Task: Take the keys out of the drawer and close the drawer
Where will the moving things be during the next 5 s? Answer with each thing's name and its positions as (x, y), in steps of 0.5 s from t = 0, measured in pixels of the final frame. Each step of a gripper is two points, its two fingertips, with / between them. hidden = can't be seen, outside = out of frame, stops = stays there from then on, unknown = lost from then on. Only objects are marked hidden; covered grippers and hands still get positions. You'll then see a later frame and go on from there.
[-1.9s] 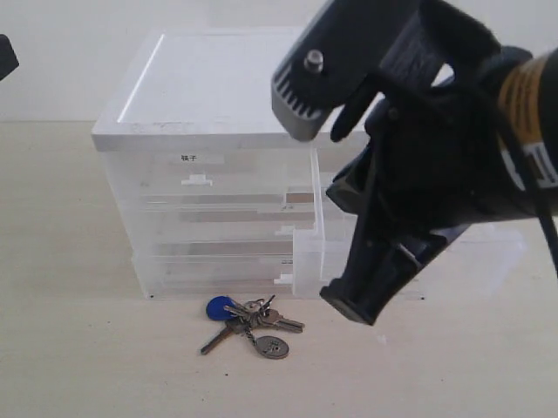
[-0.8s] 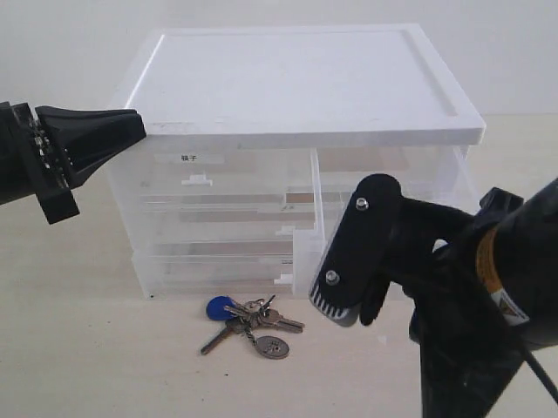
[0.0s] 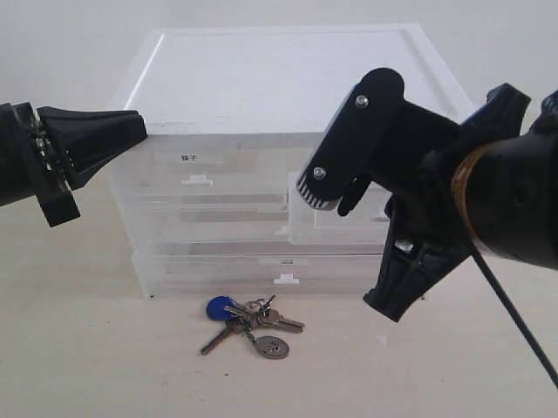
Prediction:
small translucent drawer: (383, 179) (381, 168) (378, 164) (375, 162) (372, 160) (372, 158) (374, 156) (374, 156) (375, 155) (379, 153) (382, 152)
white plastic drawer cabinet: (288, 160) (288, 160) (288, 160) (288, 160) (288, 160) (290, 160) (292, 159) (292, 159) (293, 159) (296, 156) (298, 155)
robot's right gripper: (397, 199)/(398, 198) (393, 185)/(394, 184) (366, 223)/(366, 222) (386, 166)/(387, 166) (380, 151)/(381, 150) (336, 214)/(337, 213) (361, 174)/(361, 173) (310, 204)/(310, 204) (313, 187)/(314, 186) (334, 159)/(335, 158) (394, 163)/(395, 162)

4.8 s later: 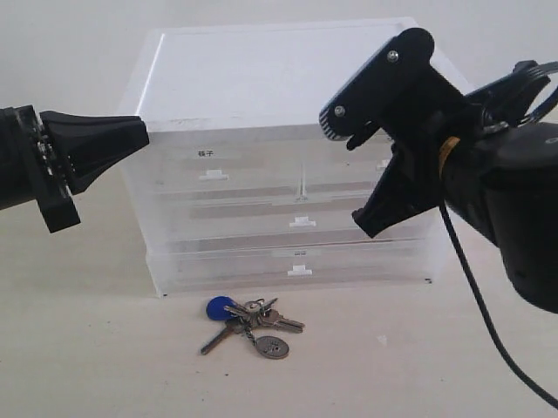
robot's left gripper: (150, 127)/(152, 129) (150, 127)/(152, 129) (147, 124)/(148, 127) (19, 65)/(23, 67) outside outside outside outside outside outside outside
robot's right gripper: (408, 142)/(408, 142) (382, 125)/(382, 125) outside (536, 47)/(536, 47) outside outside stops

